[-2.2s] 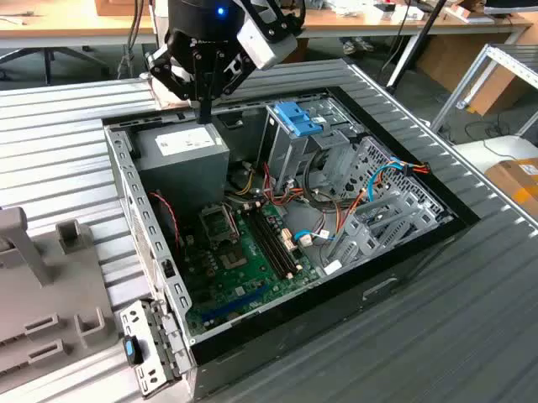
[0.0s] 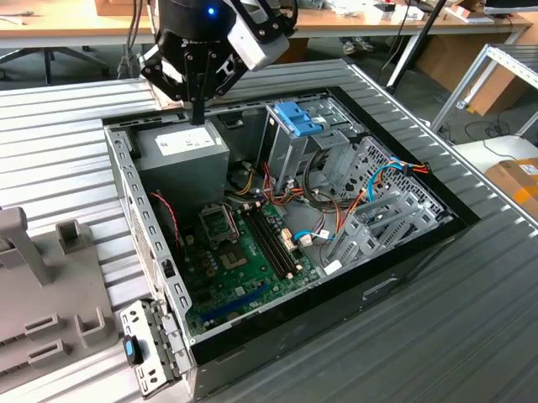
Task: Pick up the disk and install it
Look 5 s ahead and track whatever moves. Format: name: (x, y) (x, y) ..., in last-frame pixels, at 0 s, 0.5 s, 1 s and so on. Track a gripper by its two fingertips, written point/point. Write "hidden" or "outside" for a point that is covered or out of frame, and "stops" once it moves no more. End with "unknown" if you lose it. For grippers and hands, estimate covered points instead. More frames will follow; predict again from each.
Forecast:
gripper: (197, 124)/(196, 124) (191, 125)/(190, 125) (185, 126)/(185, 126) (176, 127)/(176, 127) (168, 129)/(167, 129) (159, 131)/(158, 131) (151, 132)/(150, 132) (143, 134)/(143, 134) (128, 136)/(127, 137) (119, 138)/(119, 138) (110, 140)/(109, 140)

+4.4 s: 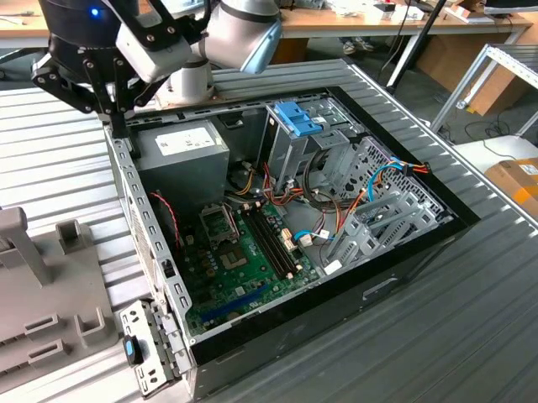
gripper: (121, 138)/(121, 138) (113, 139)/(112, 139) (100, 142)/(99, 142) (89, 144)/(89, 144) (79, 146)/(78, 146) (68, 148)/(67, 148) (54, 150)/(53, 150) (43, 152)/(42, 152) (25, 156)/(24, 156) (10, 159)/(9, 159) outside

